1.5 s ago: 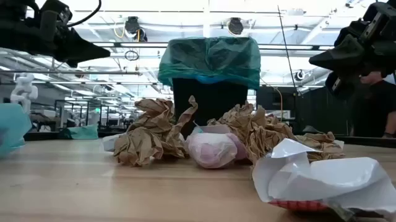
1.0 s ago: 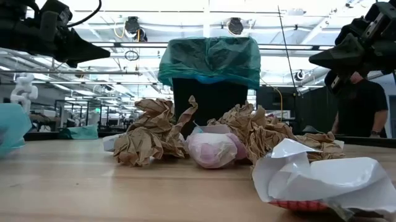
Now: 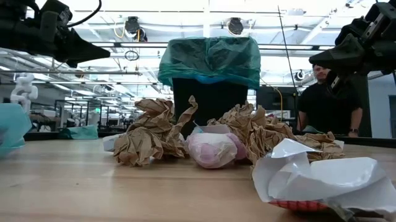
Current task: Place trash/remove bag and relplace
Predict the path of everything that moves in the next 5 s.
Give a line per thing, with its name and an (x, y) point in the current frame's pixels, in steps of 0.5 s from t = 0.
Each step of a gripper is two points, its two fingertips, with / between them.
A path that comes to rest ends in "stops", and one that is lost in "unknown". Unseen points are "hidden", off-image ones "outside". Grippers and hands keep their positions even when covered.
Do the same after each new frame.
robot's left gripper: (111, 55)/(111, 55) (111, 55)/(111, 55) (111, 55)/(111, 55) (111, 54)/(111, 54) (109, 25)/(109, 25) outside outside outside outside outside outside
robot's right gripper: (309, 62)/(309, 62) (309, 62)/(309, 62) (307, 62)/(307, 62) (304, 53)/(304, 53) (312, 11)/(312, 11) outside outside outside outside outside (295, 20)/(295, 20)

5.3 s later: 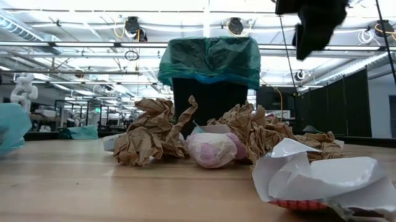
small crumpled brown paper: hidden hidden hidden hidden (297, 117) (252, 1) hidden hidden hidden hidden hidden
robot's left gripper: outside outside outside outside outside outside outside outside outside (110, 18)/(110, 18) (117, 99)/(117, 99)
robot's right gripper: (301, 62)/(301, 62) (306, 118)/(305, 122) (293, 127)/(296, 134) (286, 147)/(291, 150) (290, 120)/(290, 120) outside (231, 22)/(231, 22) (224, 23)/(228, 27) (225, 17)/(229, 24) outside outside

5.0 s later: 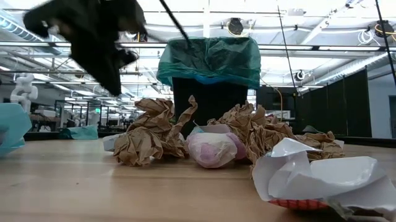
white paper scrap: (116, 143) (117, 144) (120, 143) (121, 142) hidden hidden hidden hidden (153, 95) hidden hidden
teal plastic bag: (12, 128) (12, 128) (12, 128) (12, 128) (12, 128) (12, 128) (13, 130) (18, 132) (24, 134) stops
robot's left gripper: (117, 99)/(117, 99) (122, 136)/(121, 135) (125, 136)/(122, 130) (116, 142)/(115, 137) (128, 138)/(129, 130) (127, 137)/(117, 134) (135, 130)/(113, 139) (129, 152)/(118, 158) (149, 95)/(149, 95) outside (195, 29)/(195, 28)

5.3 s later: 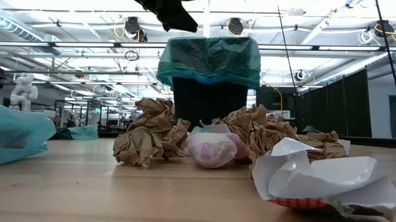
large crumpled brown paper: (145, 134) (145, 134) (145, 134) (152, 134) (162, 133) (162, 133) (162, 133) (164, 120) (174, 70) hidden (205, 28)
twisted brown paper: (171, 138) (171, 138) (171, 138) (168, 137) (162, 134) (162, 134) (162, 134) (162, 135) (161, 136) (158, 136) (158, 136)
pink and white wad: (212, 150) (212, 150) (212, 150) (212, 150) (212, 150) (212, 150) (212, 150) (213, 151) (220, 151) stops
robot's left gripper: (195, 28)/(196, 24) outside (148, 58)/(132, 49) (151, 129)/(131, 131) (161, 90)/(160, 90) (152, 69)/(146, 65) (169, 111)/(152, 102) (176, 123)/(168, 120) (186, 9)/(186, 8) outside (204, 22)/(205, 20)
robot's right gripper: outside outside/(283, 4) (276, 7)/(276, 17) stops

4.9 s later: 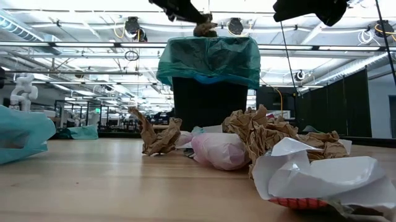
crumpled brown paper: (242, 127) (242, 127) (242, 127) (239, 131) (225, 84) (213, 28) (212, 26) hidden hidden hidden hidden
white wrapper with dark stripe: (202, 141) (202, 141) (202, 141) (192, 143) (187, 143) stops
robot's left gripper: (204, 20)/(205, 19) (204, 23)/(206, 20) outside outside outside outside outside outside (142, 41)/(127, 36) (133, 101)/(118, 106) (144, 114)/(131, 119)
robot's right gripper: (274, 9)/(275, 18) (275, 10)/(275, 19) (261, 56)/(262, 62) (235, 122)/(238, 124) (217, 77)/(217, 77) outside (211, 17)/(212, 18) (206, 7)/(210, 17) (220, 1)/(220, 10) outside outside

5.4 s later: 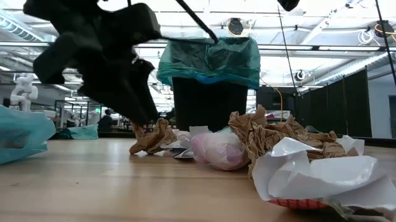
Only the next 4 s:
twisted brown paper: (150, 136) (150, 136) (169, 27) (188, 0) (202, 22) hidden hidden hidden hidden
robot's left gripper: (156, 122)/(145, 127) (157, 148)/(154, 151) (167, 34)/(167, 34) outside (201, 21)/(201, 19) (201, 22)/(202, 18) (190, 3)/outside outside outside
robot's right gripper: outside outside outside outside outside outside (261, 72)/(262, 76) (241, 96)/(243, 98) (219, 139)/(222, 137)

